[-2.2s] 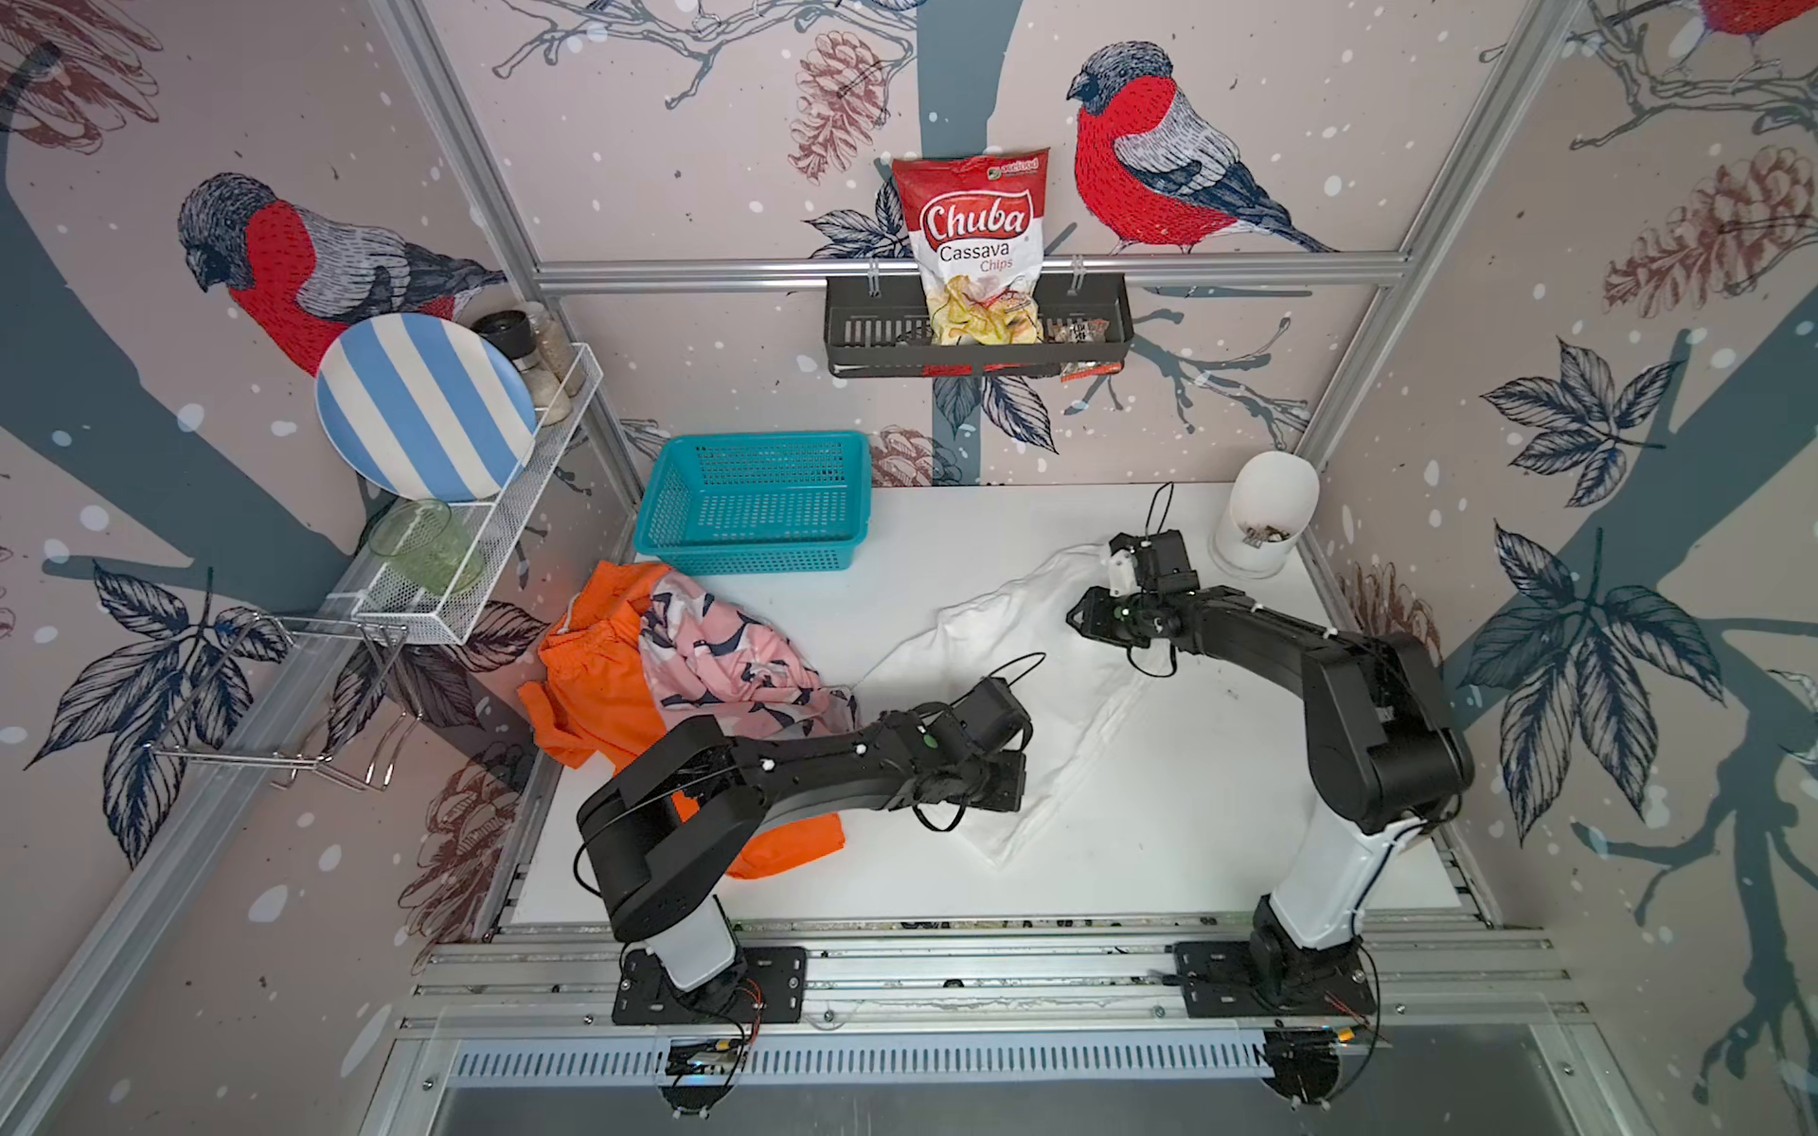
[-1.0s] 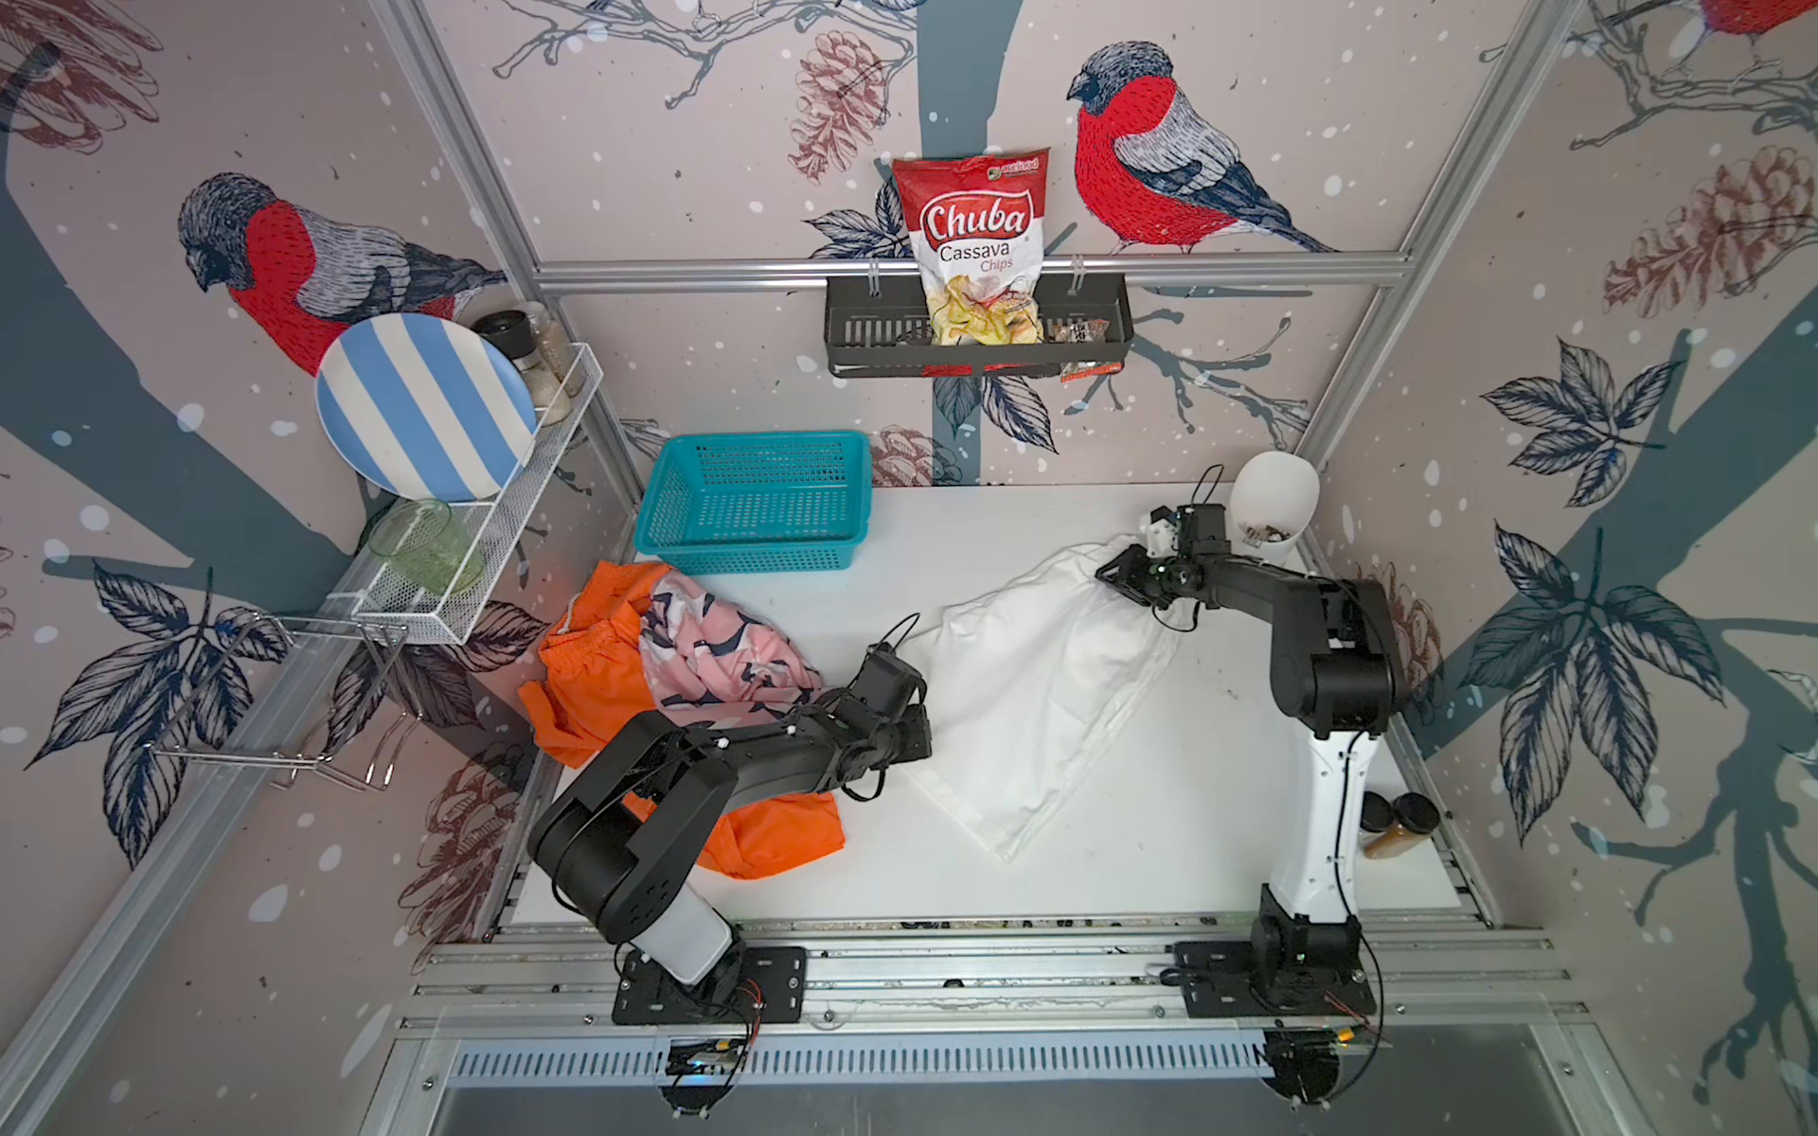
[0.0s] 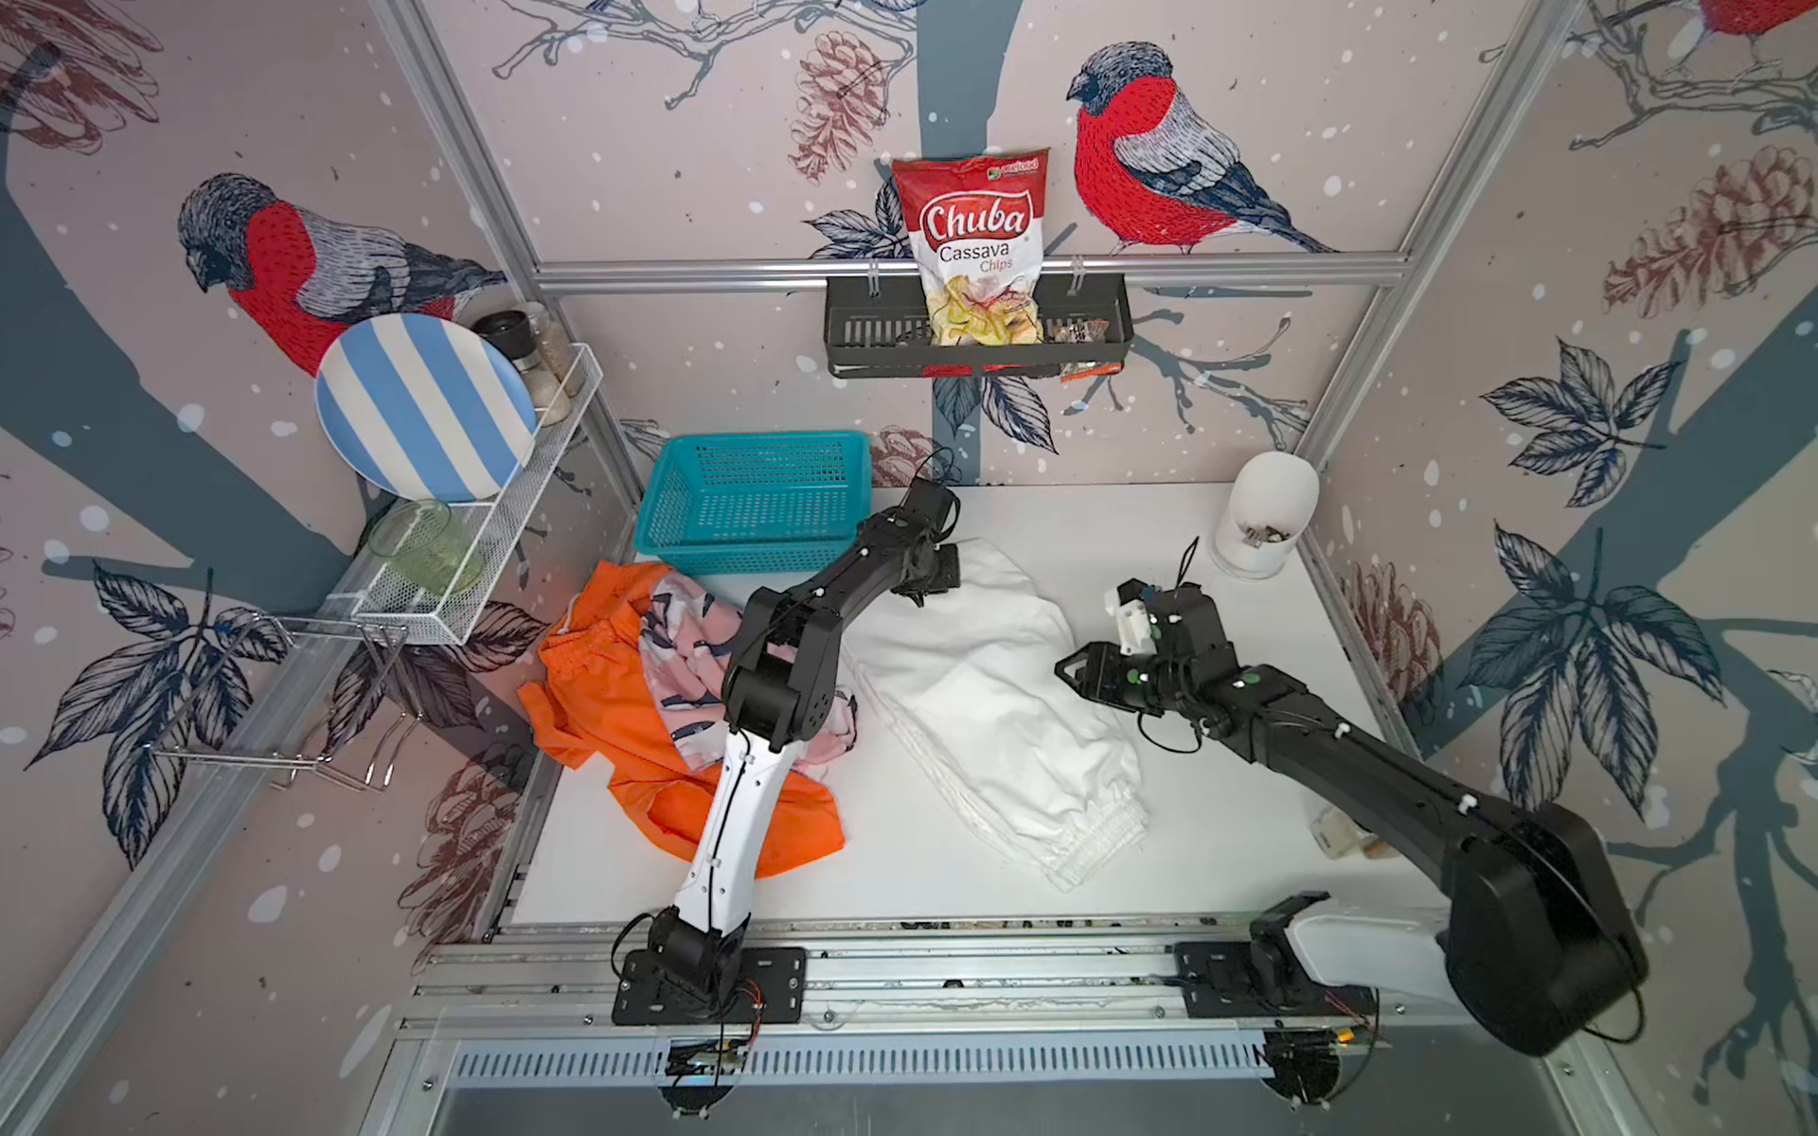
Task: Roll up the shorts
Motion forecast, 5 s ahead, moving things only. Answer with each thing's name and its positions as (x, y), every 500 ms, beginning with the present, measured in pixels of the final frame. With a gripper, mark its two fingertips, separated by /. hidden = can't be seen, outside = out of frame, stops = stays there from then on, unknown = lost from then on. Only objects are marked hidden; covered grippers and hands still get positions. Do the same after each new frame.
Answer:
white shorts: (997, 710) (1003, 710) (998, 675) (994, 640) (994, 621) stops
robot's left gripper: (939, 580)/(946, 579) (940, 687)/(948, 687) (955, 657)/(961, 656) (932, 596)/(938, 595) (914, 654)/(923, 654) (923, 746)/(929, 746) stops
robot's right gripper: (1055, 671)/(1075, 677) (1012, 631)/(1028, 635) (1071, 644)/(1083, 651) (1055, 596)/(1066, 604) (1002, 645)/(1019, 646) (972, 726)/(994, 712) (998, 767)/(1029, 701) (1016, 773)/(1023, 706) (994, 772)/(994, 715) stops

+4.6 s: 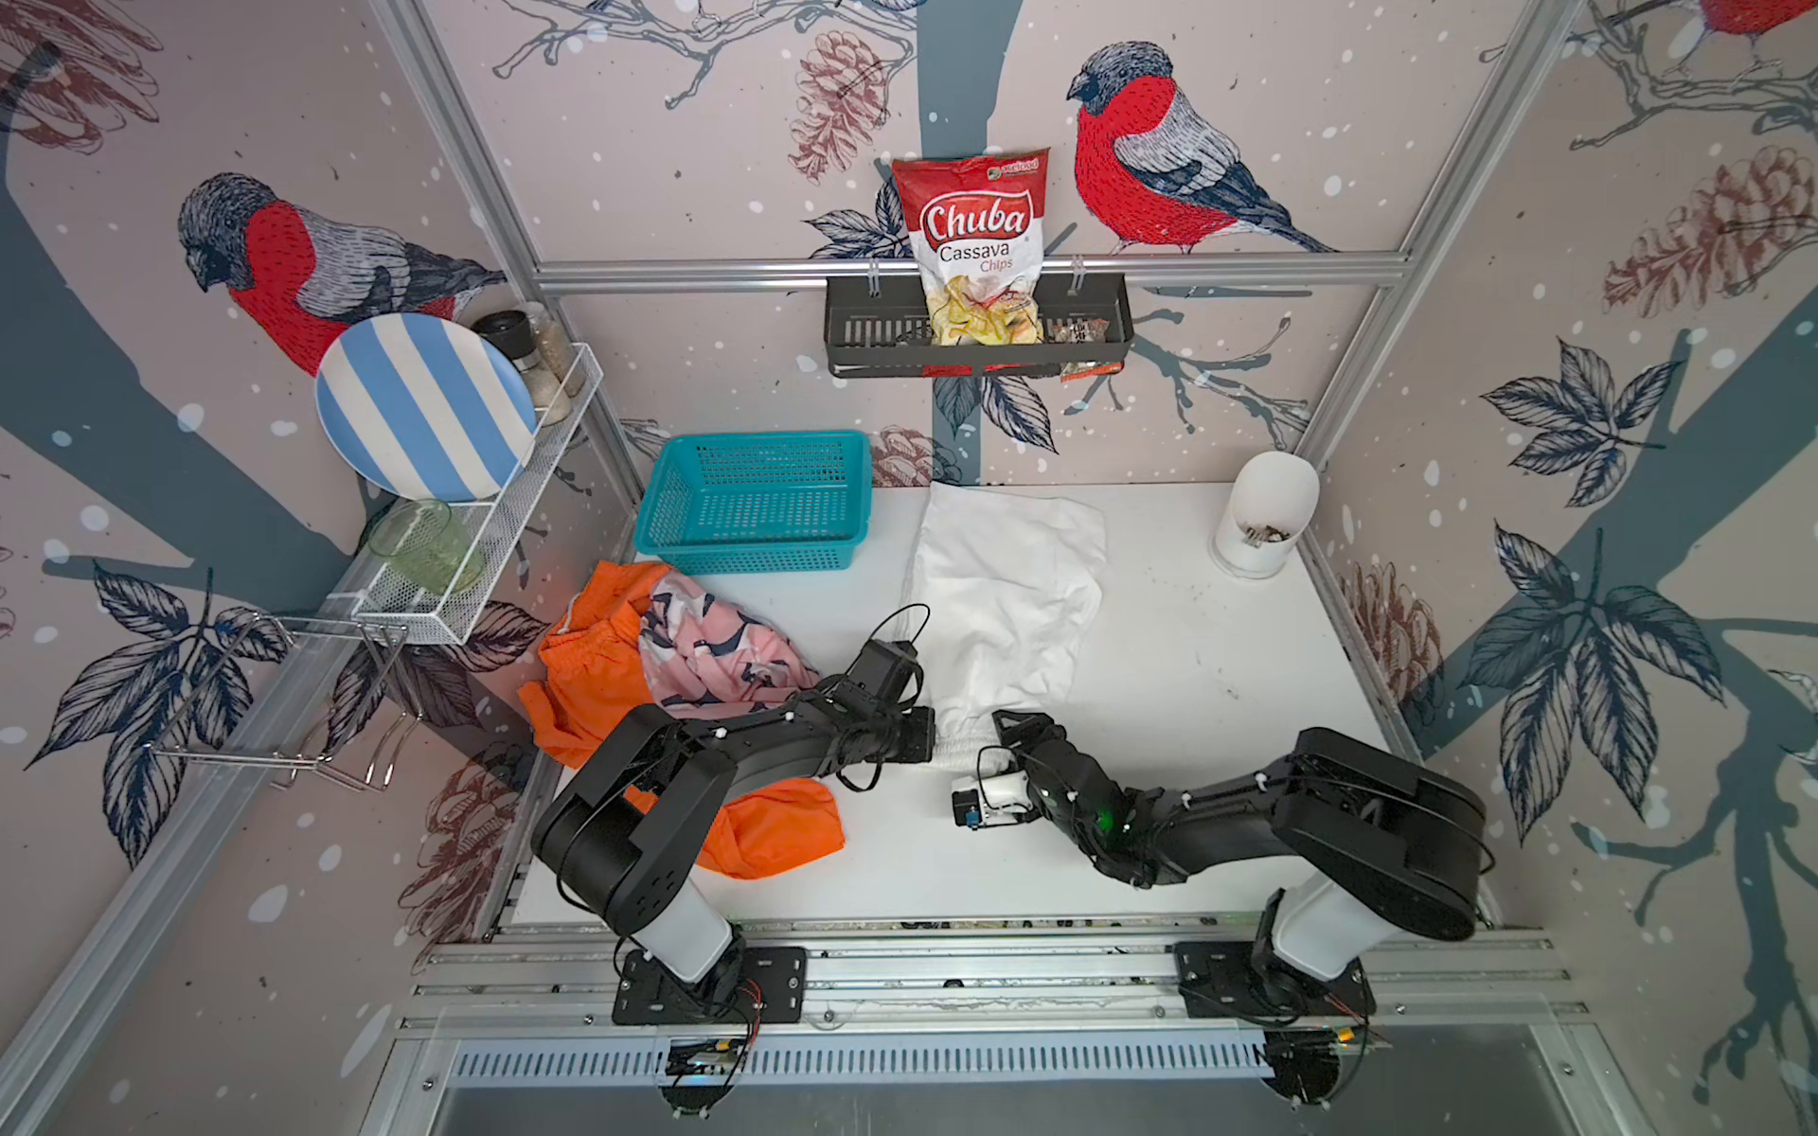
robot's left gripper: (925, 744)/(929, 744) (922, 747)/(926, 747) (923, 746)/(927, 746) (883, 724)/(905, 723) (868, 718)/(899, 715) (898, 726)/(928, 723) (902, 722)/(909, 721) (906, 710)/(909, 710) stops
robot's right gripper: (1003, 763)/(996, 715) (986, 763)/(975, 721) (975, 776)/(969, 759) (946, 768)/(946, 762) (960, 756)/(963, 753) (962, 741)/(965, 740) (969, 734)/(990, 725) (937, 727)/(965, 700) (914, 758)/(953, 712) (944, 750)/(985, 703) (929, 765)/(970, 710)

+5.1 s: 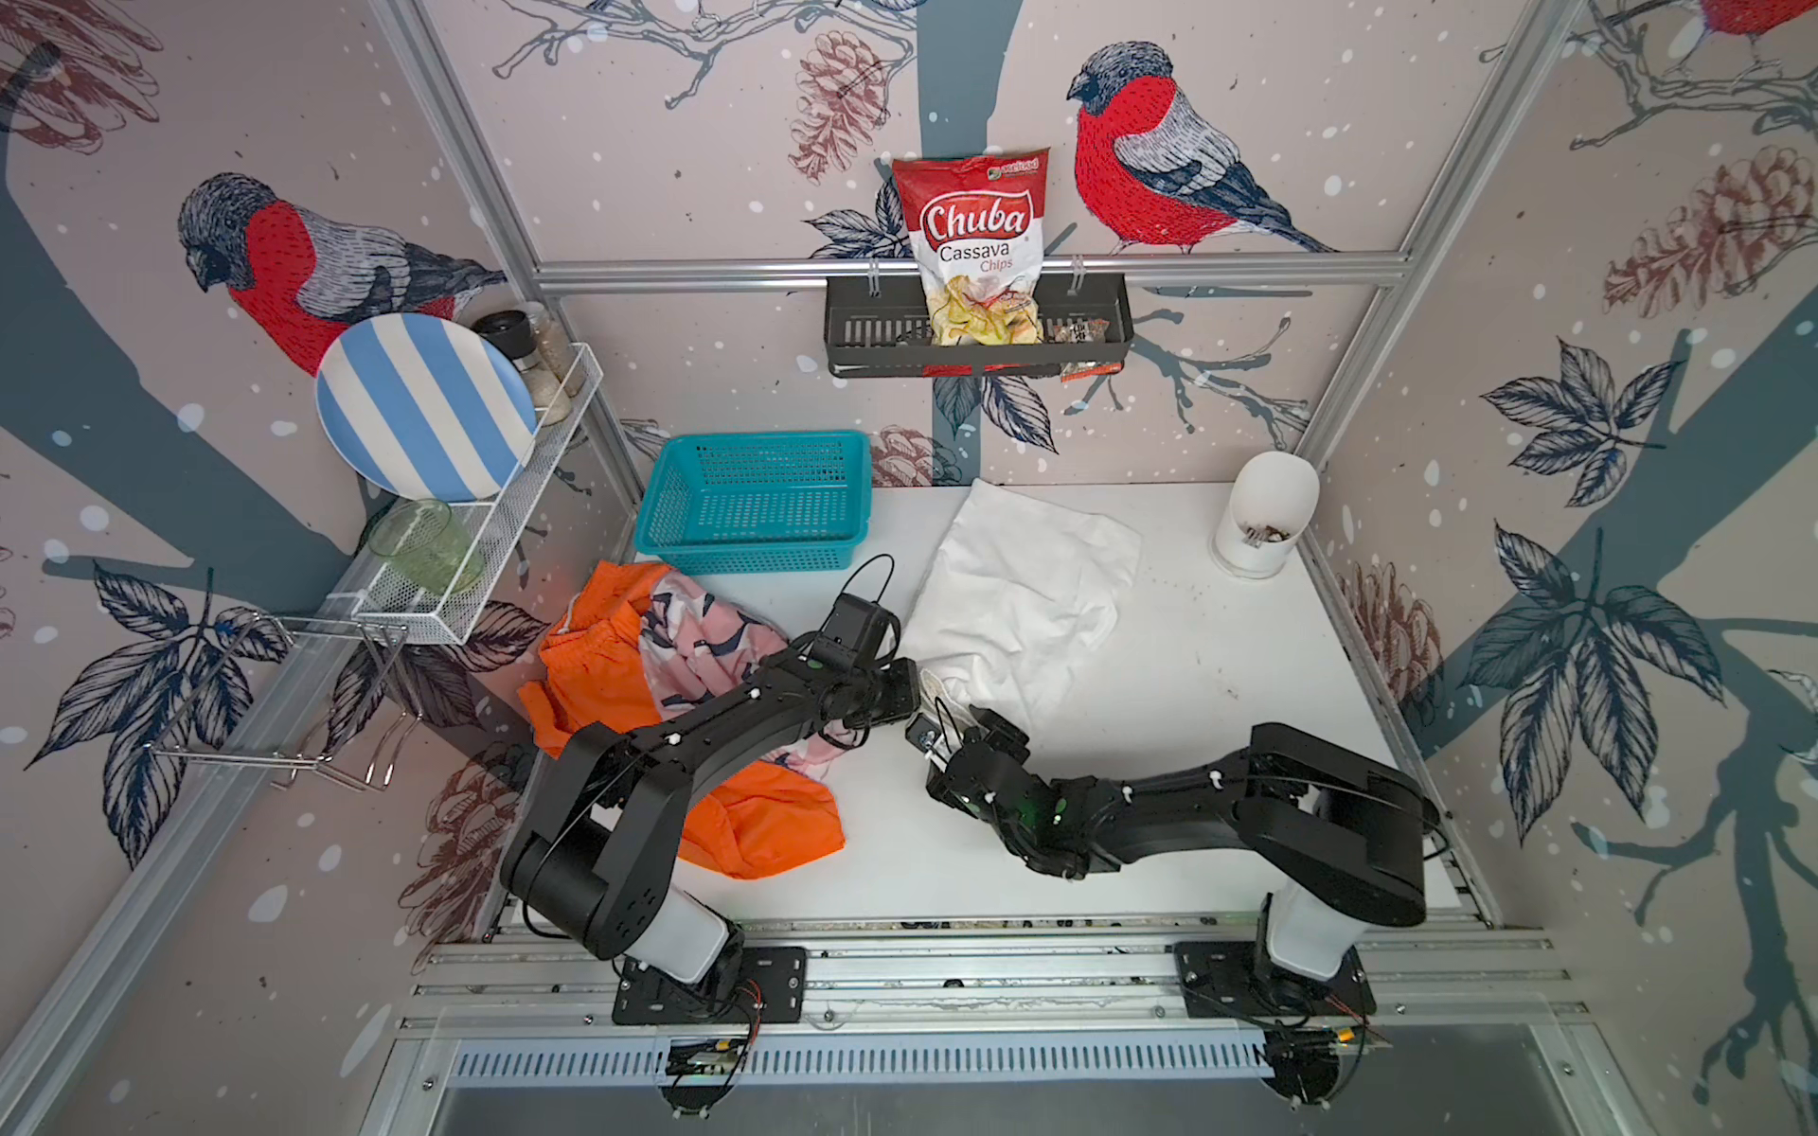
white shorts: (1017, 599) (1017, 596) (1017, 595) (1017, 600) (1016, 603) (1010, 611) (1005, 626) (1003, 633) (1012, 644) (1014, 654) (1014, 663)
robot's left gripper: (918, 701)/(919, 701) (917, 702)/(920, 701) (881, 692)/(909, 683) (889, 708)/(927, 693) (911, 678)/(945, 662) (915, 698)/(918, 696) (910, 708)/(912, 707) (909, 717)/(912, 715) (906, 724)/(909, 723) (857, 703)/(893, 689) (880, 709)/(910, 700)
robot's right gripper: (935, 756)/(971, 710) (956, 727)/(957, 726) (956, 694)/(958, 693) (955, 693)/(956, 693) (965, 706)/(966, 706) (964, 692)/(986, 685) (943, 769)/(972, 721) (961, 764)/(979, 727) (953, 775)/(955, 770) (941, 785)/(944, 783) (945, 799)/(947, 800)

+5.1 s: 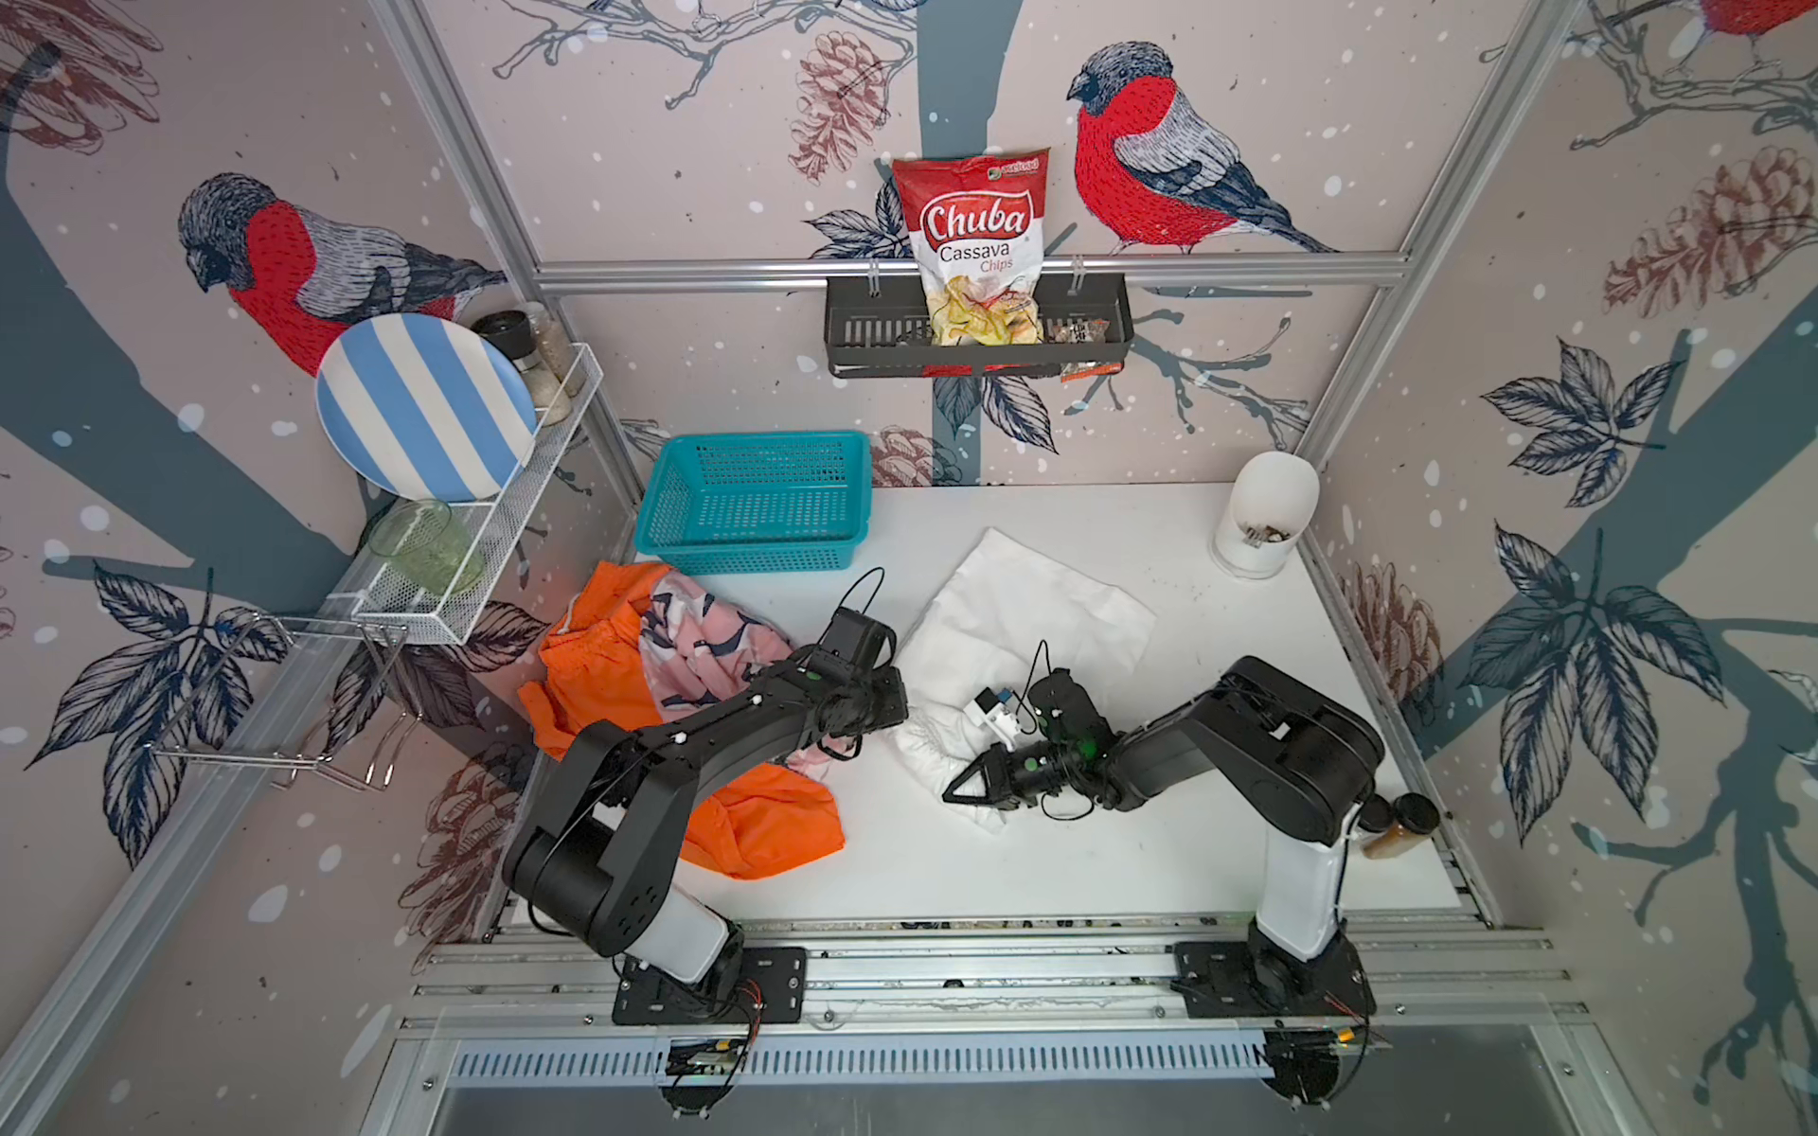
robot's right gripper: (946, 799)/(948, 800) (944, 762)/(968, 758) (916, 759)/(951, 726) (963, 749)/(965, 748) (960, 745)/(961, 745) (961, 739)/(970, 738) (922, 783)/(957, 739) (940, 783)/(965, 741) (958, 763)/(961, 759) (953, 767)/(956, 766) (968, 765)/(970, 767)

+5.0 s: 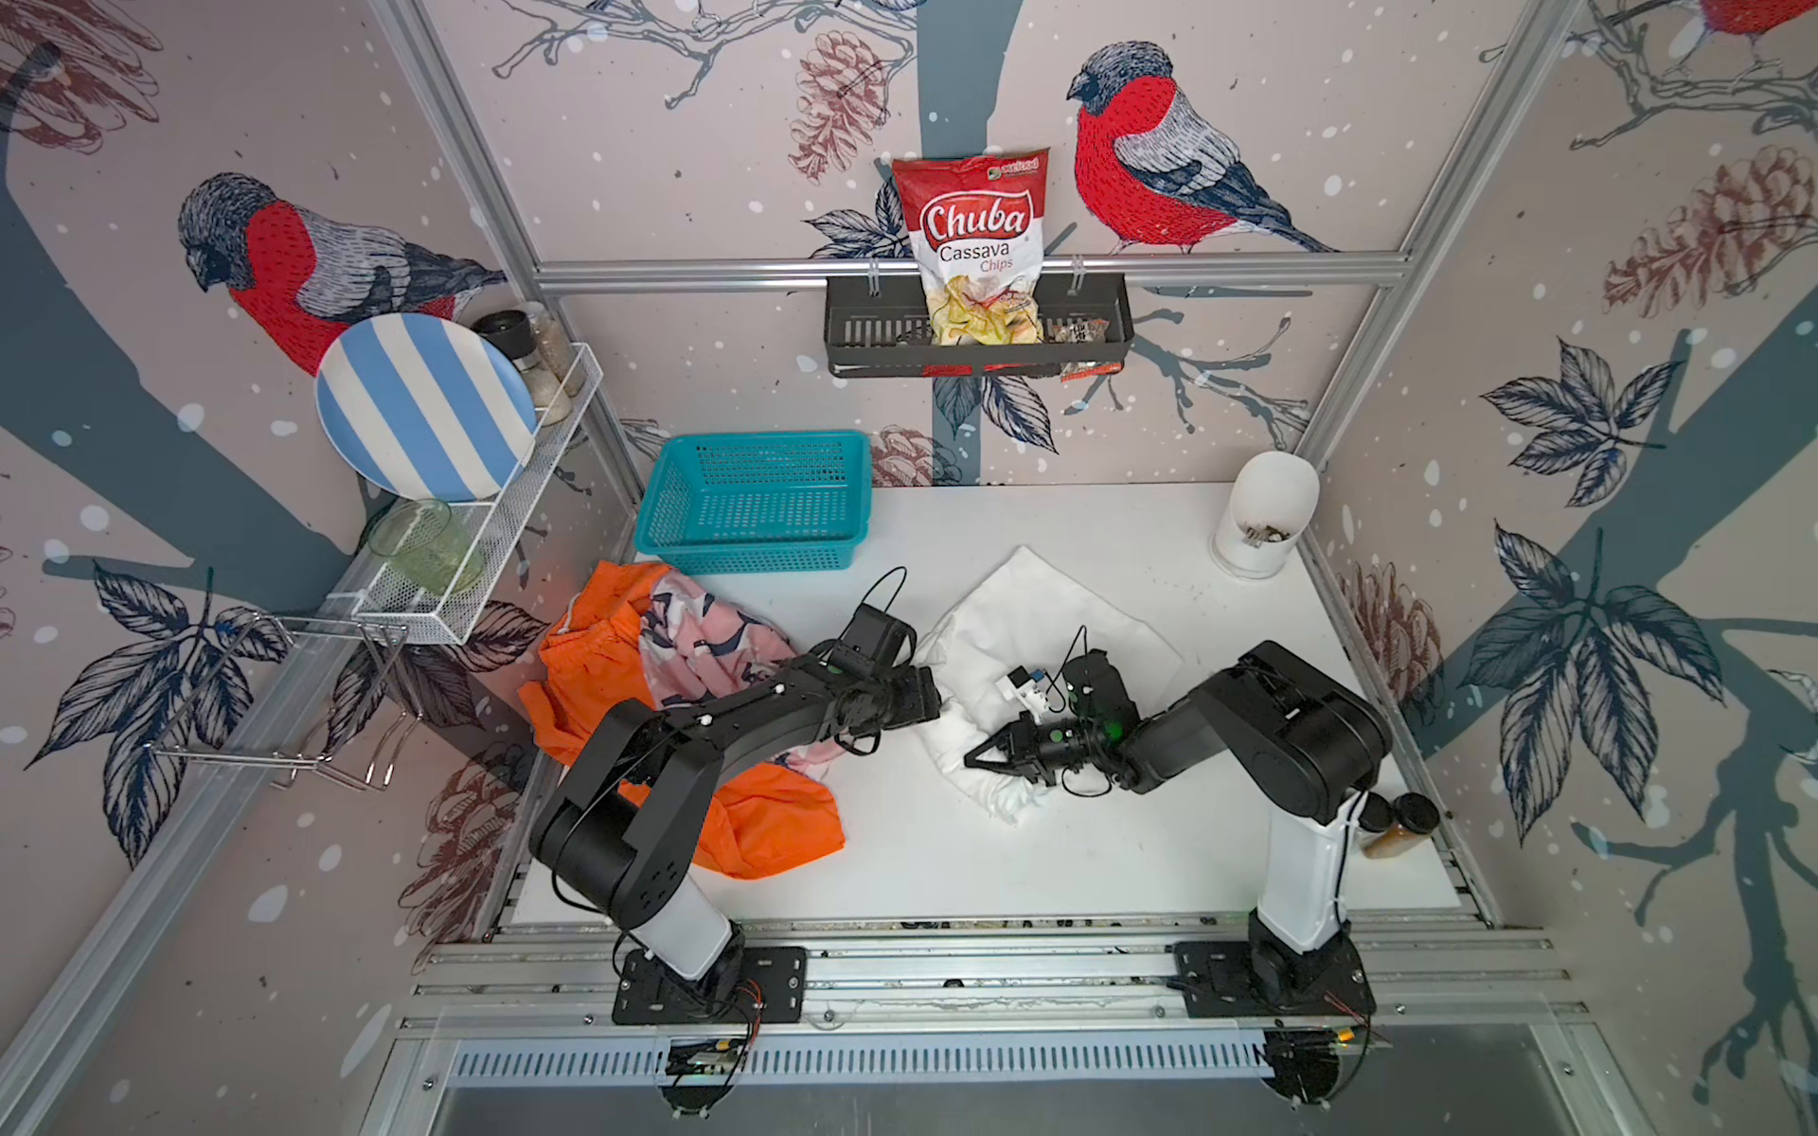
white shorts: (1040, 679) (1042, 675) (1044, 672) (1042, 667) (1031, 693) (1045, 696) (1037, 704) (1026, 711) stops
robot's left gripper: (892, 712)/(938, 701) (917, 706)/(927, 703) (918, 705)/(928, 703) (909, 705)/(918, 703) (871, 686)/(908, 677) (884, 678)/(930, 670) (909, 708)/(939, 703) (893, 718)/(924, 712) (899, 767)/(909, 765) (890, 759)/(910, 755) (884, 713)/(932, 702)
robot's right gripper: (968, 765)/(970, 767) (953, 723)/(983, 718) (940, 782)/(983, 733) (976, 781)/(989, 764) (960, 774)/(961, 773) (978, 779)/(979, 780) (964, 727)/(983, 733) (971, 705)/(995, 706) (938, 725)/(939, 725) (931, 747)/(933, 748) (934, 747)/(935, 747)

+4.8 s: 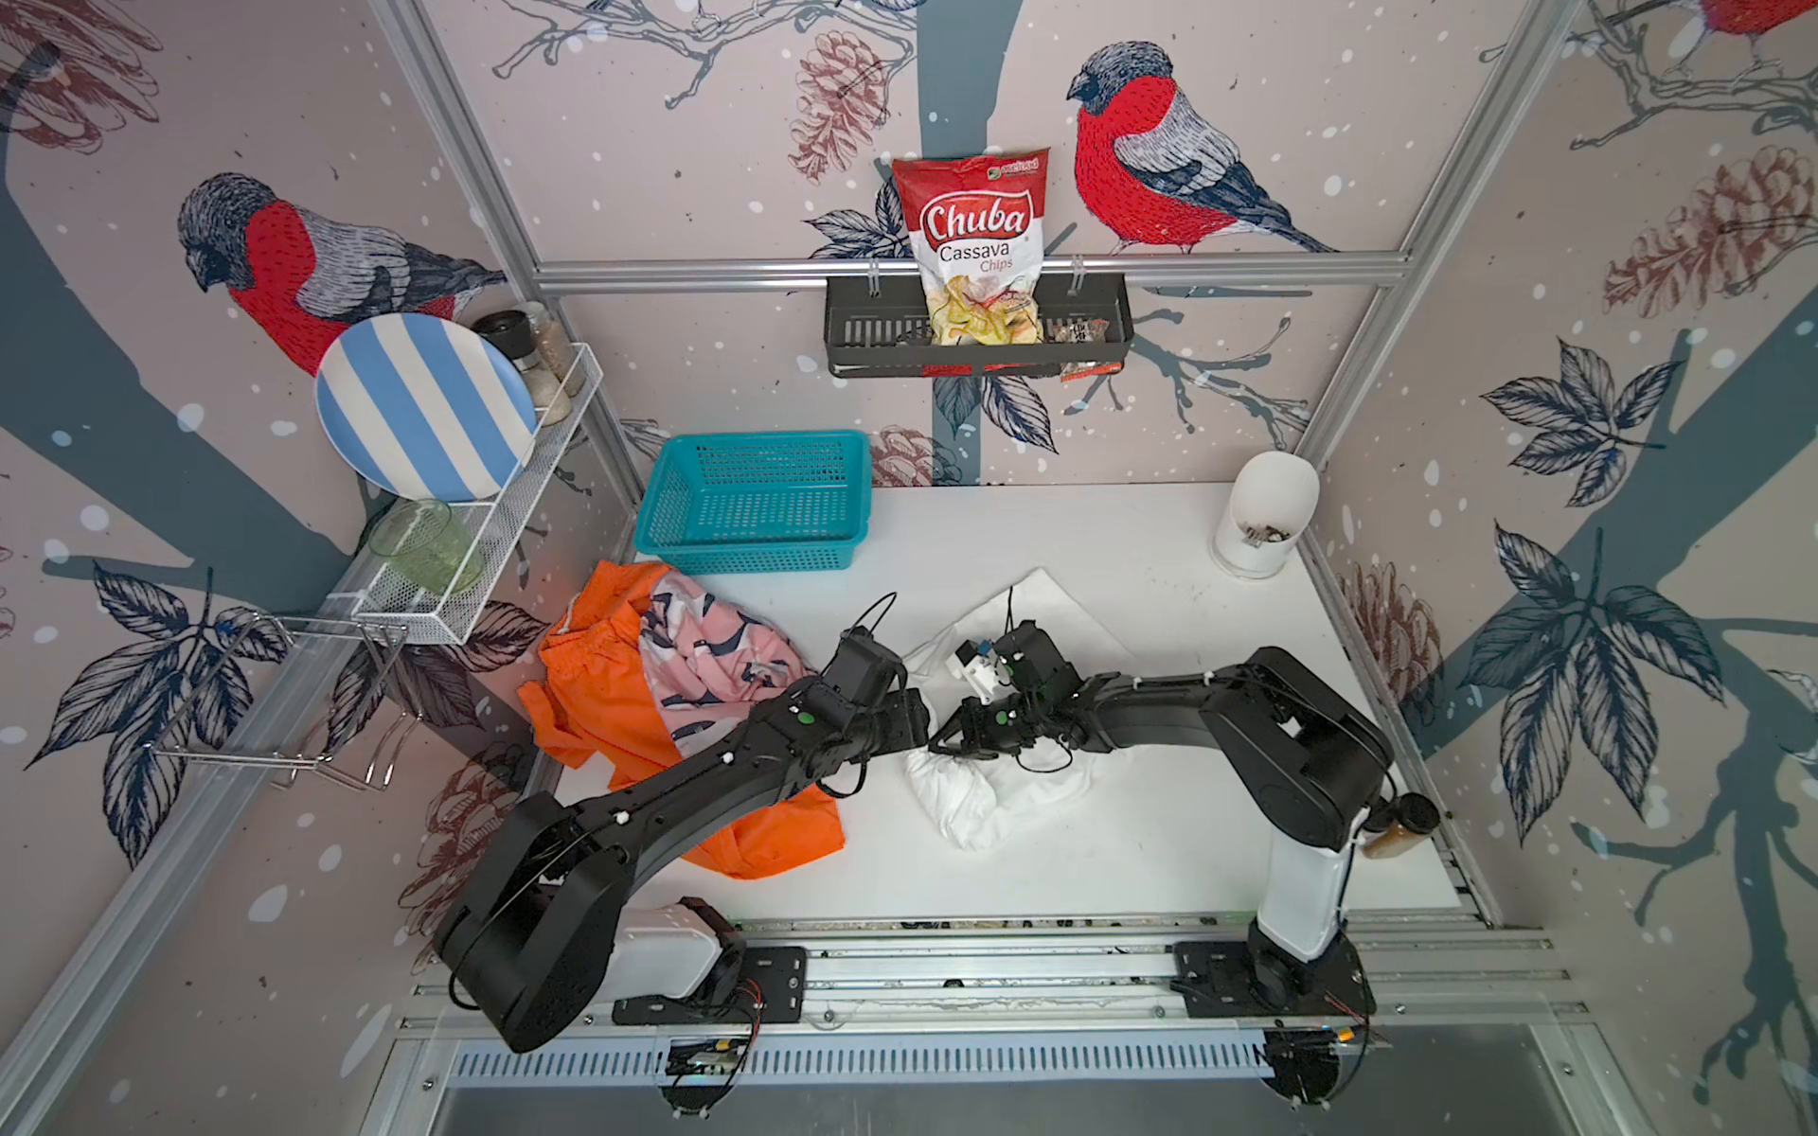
robot's left gripper: (880, 727)/(926, 717) (876, 718)/(912, 709) (890, 703)/(922, 698) (892, 701)/(923, 695) (866, 715)/(903, 708) (844, 683)/(888, 674) (863, 706)/(915, 699) (894, 699)/(904, 698) (888, 696)/(900, 695) (842, 669)/(876, 661) (835, 690)/(873, 680)
robot's right gripper: (933, 749)/(934, 749) (939, 740)/(947, 739) (908, 767)/(956, 737) (923, 801)/(964, 766) (947, 796)/(951, 794) (962, 797)/(964, 797) (969, 791)/(971, 792) (968, 783)/(974, 785) (957, 770)/(997, 756) (910, 796)/(969, 750) (958, 794)/(975, 783)

